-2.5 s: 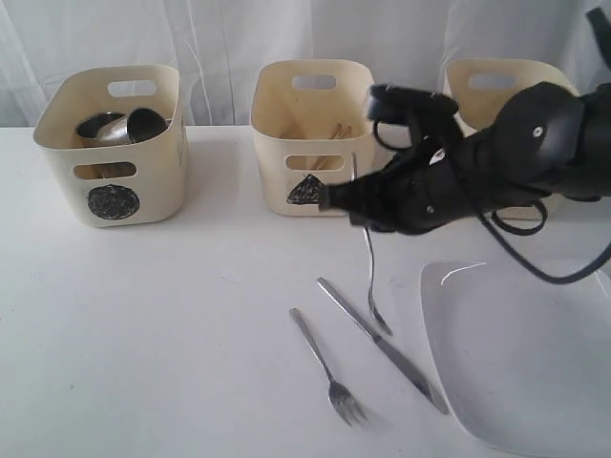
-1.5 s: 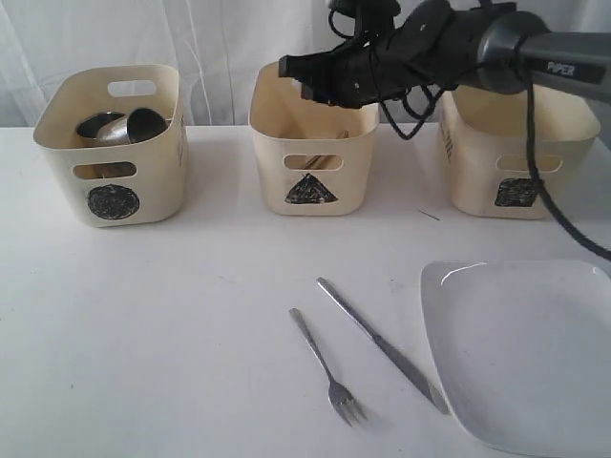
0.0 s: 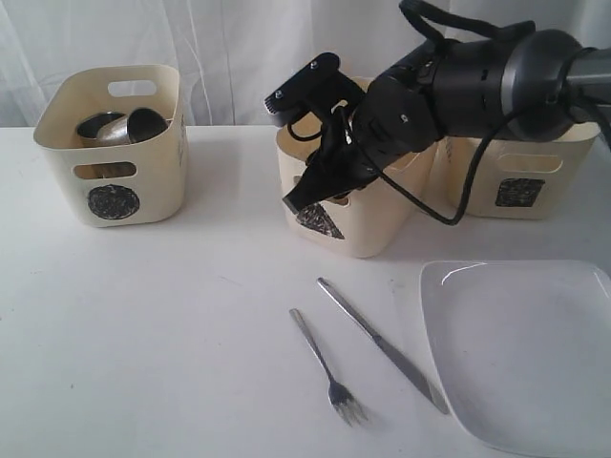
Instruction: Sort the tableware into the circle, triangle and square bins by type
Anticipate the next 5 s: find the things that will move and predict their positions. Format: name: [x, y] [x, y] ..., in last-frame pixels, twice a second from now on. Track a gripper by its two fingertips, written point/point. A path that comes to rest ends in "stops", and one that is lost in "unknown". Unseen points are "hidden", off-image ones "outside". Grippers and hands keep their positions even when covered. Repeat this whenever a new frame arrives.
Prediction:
metal fork: [328, 370] [328, 370] [328, 370] [328, 370] [325, 371] [318, 372] [317, 360] [328, 278] [340, 195] [348, 129] hidden
robot's right gripper: [317, 187]/[337, 171] [318, 149]/[342, 130] [376, 146]/[408, 128] [332, 332]/[364, 302] [310, 385]/[348, 354] [301, 391]/[336, 362] [309, 374]/[312, 372] [308, 181]/[312, 181] [384, 87]/[388, 87] [337, 103]/[368, 104] [395, 227]/[423, 213]

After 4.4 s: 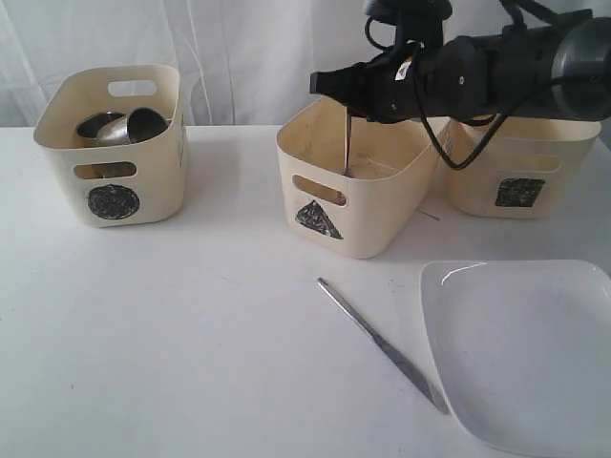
metal table knife: [384, 345] [384, 345] [383, 346] [381, 347] [362, 358] [342, 334] [358, 230] [384, 118] [356, 157] [343, 181] [342, 183]
robot's right gripper: [342, 99]/[364, 101] [385, 173]/[415, 164] [361, 303]/[392, 270] [337, 318]/[366, 290] [331, 336]/[339, 331] [304, 331]/[314, 328] [274, 238]/[285, 239] [392, 75]/[402, 80] [356, 72]/[368, 79] [393, 94]/[414, 89] [477, 219]/[501, 208]

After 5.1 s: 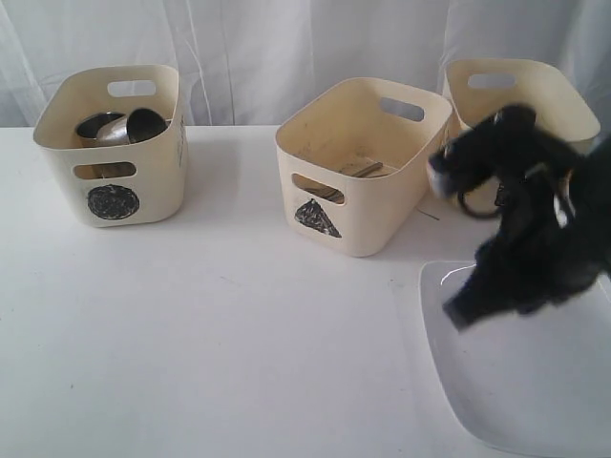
white square plate: [530, 355] [530, 355] [530, 355] [533, 349] [531, 337] [531, 292] [552, 201] [573, 110] [554, 29] [521, 66] [503, 91]
robot's right gripper: [485, 291]/[510, 274] [419, 442]/[460, 392] [442, 421]/[478, 377] [457, 411]/[483, 384] [458, 388]/[467, 381] [500, 348]/[505, 345] [525, 287]/[530, 285] [512, 102]/[518, 100] outside [439, 33]/[443, 31] [428, 56]/[432, 54]

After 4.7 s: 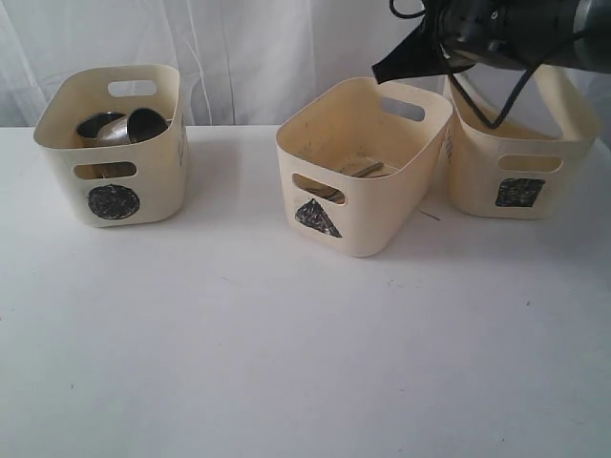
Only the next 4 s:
white square plate: [508, 81] [500, 98] [492, 114] stops
robot's right gripper: [434, 49]/[437, 47] [428, 58]/[432, 57] [436, 55]/[452, 48] [505, 44]/[507, 43] [572, 179]/[573, 179] [596, 224]/[596, 224] [608, 325]/[608, 325] outside outside

